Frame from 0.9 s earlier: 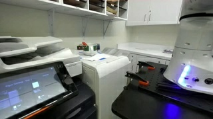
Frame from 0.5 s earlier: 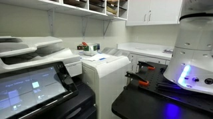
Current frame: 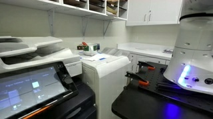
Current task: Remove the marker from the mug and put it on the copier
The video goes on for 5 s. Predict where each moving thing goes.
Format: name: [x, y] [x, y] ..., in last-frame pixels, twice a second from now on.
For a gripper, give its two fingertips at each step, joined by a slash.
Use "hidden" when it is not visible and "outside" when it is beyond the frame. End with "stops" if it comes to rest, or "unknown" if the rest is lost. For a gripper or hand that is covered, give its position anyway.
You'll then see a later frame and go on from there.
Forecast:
marker with red cap: [89, 48] [89, 48] [89, 48] [89, 48] [89, 48] [89, 48] [89, 48] [88, 47] [88, 47] [87, 36] [97, 32]
gripper: outside [88, 12]/[83, 8] [85, 18]/[79, 17] [88, 26]/[84, 26] [89, 37]/[86, 38] [88, 42]/[86, 43] [88, 44]/[87, 45] [90, 47]/[88, 48] [87, 47]/[86, 48] [86, 37]/[85, 37] [96, 31]/[96, 31]

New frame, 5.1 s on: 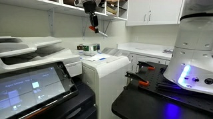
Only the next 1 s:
marker with red cap: [98, 31] [98, 43] [98, 55]
gripper: [96, 33]/[97, 33] [95, 49]/[97, 50] [94, 54]/[96, 55]

